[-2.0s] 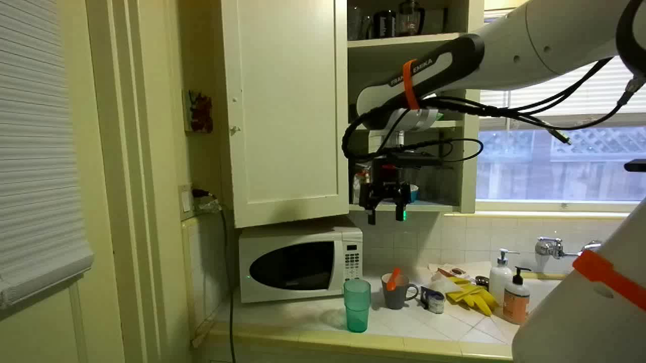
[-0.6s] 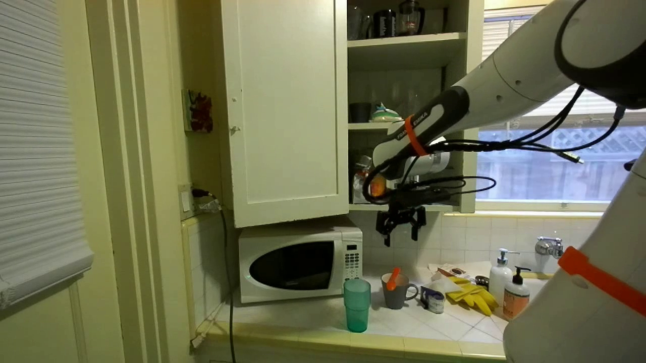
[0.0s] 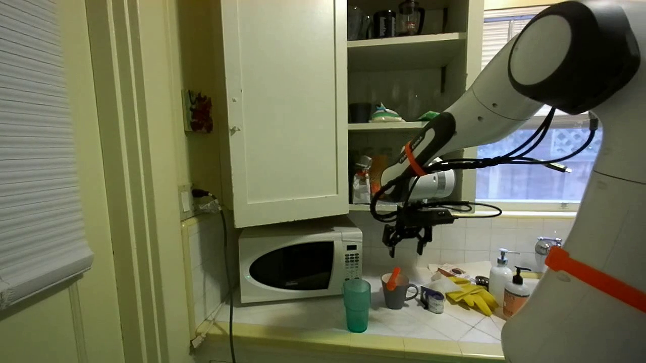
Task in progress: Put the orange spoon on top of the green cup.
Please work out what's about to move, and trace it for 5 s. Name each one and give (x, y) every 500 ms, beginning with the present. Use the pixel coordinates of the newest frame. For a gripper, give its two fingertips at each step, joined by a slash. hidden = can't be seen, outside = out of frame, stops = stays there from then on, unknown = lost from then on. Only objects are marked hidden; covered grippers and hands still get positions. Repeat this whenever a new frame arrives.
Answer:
gripper: (419, 254)/(393, 257) (420, 255)/(394, 258) (422, 265)/(396, 266) (416, 272)/(391, 271) (412, 274)/(388, 273) (412, 276)/(388, 275) (405, 279)/(391, 279) (410, 278)/(387, 277) (403, 281)/(392, 280) (399, 280)/(395, 280) (393, 275)/(389, 275)

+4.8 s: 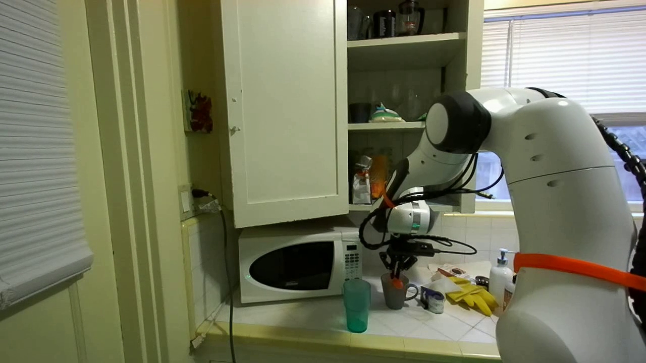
orange spoon: (395, 277) (385, 270) (376, 268) (367, 269) (362, 275) (361, 279) (361, 283) stops
gripper: (397, 278)/(393, 278) (386, 270)/(382, 270) (376, 268)/(372, 268) (368, 271)/(364, 271) (363, 277)/(358, 277) (363, 283)/(358, 283) (363, 286)/(358, 285) (363, 286)/(358, 285) (370, 286)/(352, 284) (374, 282)/(348, 280) (373, 273)/(347, 271)

